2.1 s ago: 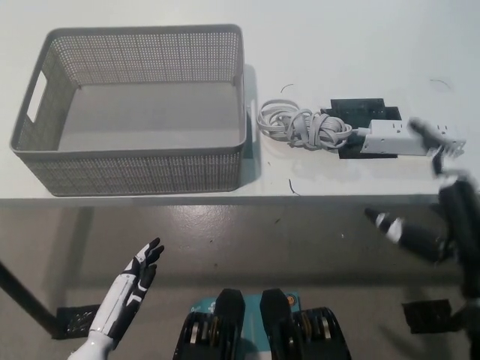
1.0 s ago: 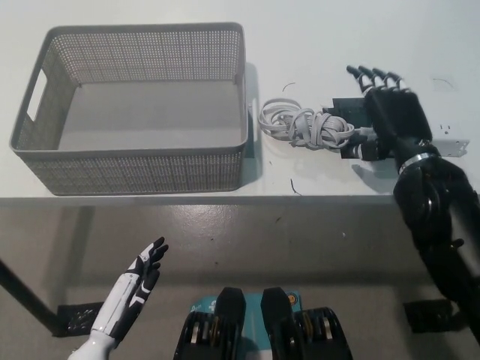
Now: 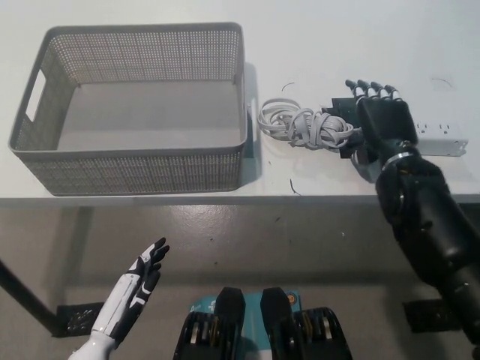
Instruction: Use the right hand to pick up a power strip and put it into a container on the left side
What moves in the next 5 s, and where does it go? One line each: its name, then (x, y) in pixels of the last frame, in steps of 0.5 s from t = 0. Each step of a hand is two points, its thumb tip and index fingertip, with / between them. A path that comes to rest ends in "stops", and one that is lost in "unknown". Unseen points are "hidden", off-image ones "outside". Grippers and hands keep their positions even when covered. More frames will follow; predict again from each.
white power strip with bundled cord: (363, 132) (363, 132) (365, 136) (368, 124) (361, 36) (306, 3) (169, 19) (97, 30) (109, 43) (142, 64) (157, 115)
left robot hand: (157, 272)/(164, 239) (157, 274)/(164, 240) (158, 274)/(165, 241) (158, 274)/(166, 241) (159, 274)/(166, 241) (160, 274)/(167, 241) (159, 272)/(167, 238) (159, 264)/(167, 230) (161, 262)/(169, 227) (163, 260)/(171, 226) (164, 257)/(172, 224)
right robot hand: (354, 156)/(347, 83) (350, 145)/(347, 67) (357, 146)/(347, 93) (360, 126)/(345, 49) outside outside outside outside outside (147, 50)/(133, 14) (154, 110)/(149, 49)

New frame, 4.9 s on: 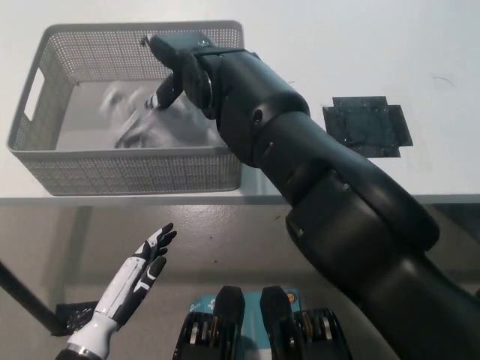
left robot hand: (163, 257)/(172, 224) (164, 256)/(173, 223) (167, 257)/(176, 224) (170, 258)/(179, 225) (171, 259)/(179, 226) (171, 261)/(180, 228) (171, 263)/(179, 230) (170, 265)/(179, 232) (167, 260)/(176, 227) (163, 256)/(171, 222) (158, 254)/(166, 221)
right robot hand: (148, 106)/(143, 41) (180, 124)/(174, 82) (150, 69)/(152, 15) outside outside outside (356, 80)/(398, 11) (342, 182)/(353, 75) (336, 249)/(357, 164) (334, 297)/(360, 216) (337, 305)/(363, 228)

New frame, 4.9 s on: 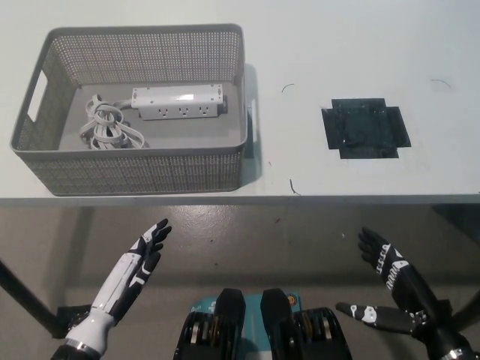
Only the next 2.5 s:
left robot hand: (158, 253)/(167, 220) (157, 261)/(165, 227) (157, 275)/(166, 242) (161, 282)/(169, 249) stops
right robot hand: (337, 306)/(364, 229) (335, 307)/(358, 228) (336, 323)/(354, 243) (334, 332)/(352, 250) (333, 337)/(350, 255) (332, 337)/(349, 255)

